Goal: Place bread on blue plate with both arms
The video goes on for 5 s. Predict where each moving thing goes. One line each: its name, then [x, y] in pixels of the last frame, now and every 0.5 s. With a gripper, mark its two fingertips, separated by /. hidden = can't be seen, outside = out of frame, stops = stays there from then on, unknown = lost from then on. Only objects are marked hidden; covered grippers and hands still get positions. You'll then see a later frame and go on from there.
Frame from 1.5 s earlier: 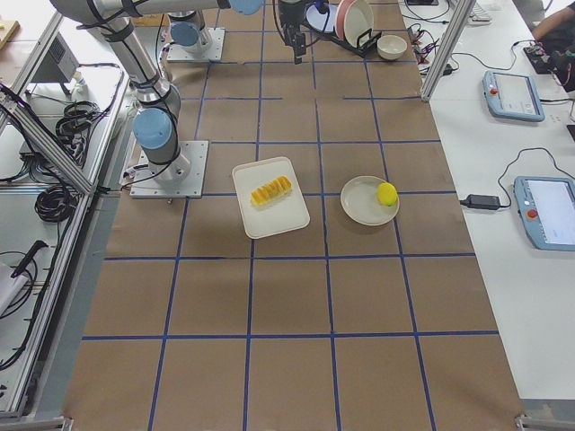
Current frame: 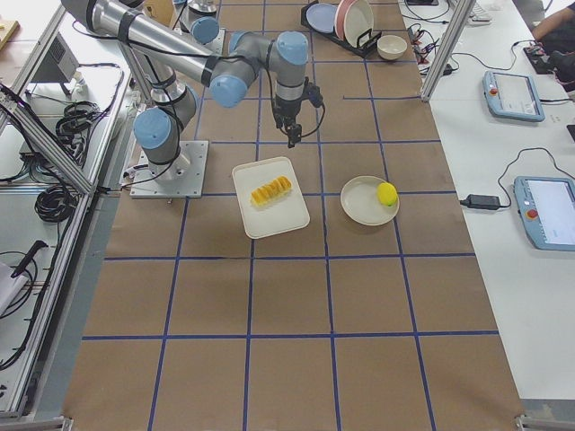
yellow ridged bread: [271, 190] [271, 190] [271, 190] [271, 190] [271, 190] [271, 178] [273, 146] [276, 99] [273, 81] stops
blue plate: [323, 18] [323, 18] [323, 18] [323, 16] [323, 15] [324, 8] [323, 2] [319, 1] [315, 24] [312, 50] [310, 70]
left gripper: [292, 147]/[290, 141] [293, 165]/[290, 159] [292, 179]/[288, 172] [289, 185]/[285, 177] [285, 191]/[281, 182] [285, 180]/[281, 172] [287, 146]/[284, 139] [287, 100]/[286, 93] [283, 82]/[283, 75] stops
right gripper: outside outside outside outside outside outside outside outside outside [313, 32]/[313, 27] [312, 52]/[312, 47]

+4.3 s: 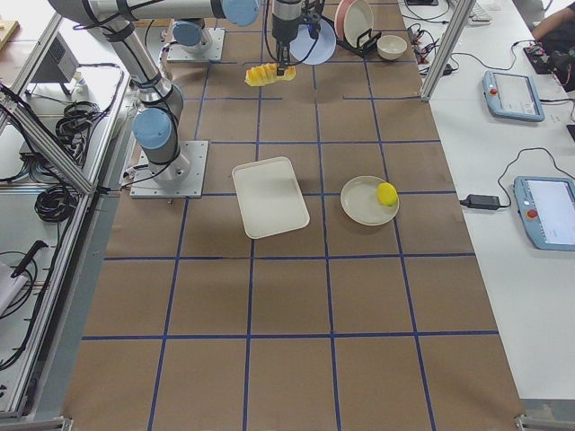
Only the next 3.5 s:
yellow ridged bread: [270, 75] [272, 78] [274, 82] [288, 84] [305, 86] [310, 89] [316, 92] [316, 92]
blue plate: [313, 41] [310, 61] [308, 82] [309, 92] stops
left gripper: [280, 75]/[280, 68] [282, 79]/[282, 72] [285, 83]/[285, 75] [298, 84]/[297, 78] [316, 84]/[314, 78] [324, 84]/[321, 79] [332, 84]/[329, 79] [341, 74]/[339, 69]
right gripper: [314, 23]/[314, 18] [312, 44]/[312, 38] [311, 64]/[311, 59] [313, 74]/[313, 70] [316, 75]/[316, 71] outside outside outside

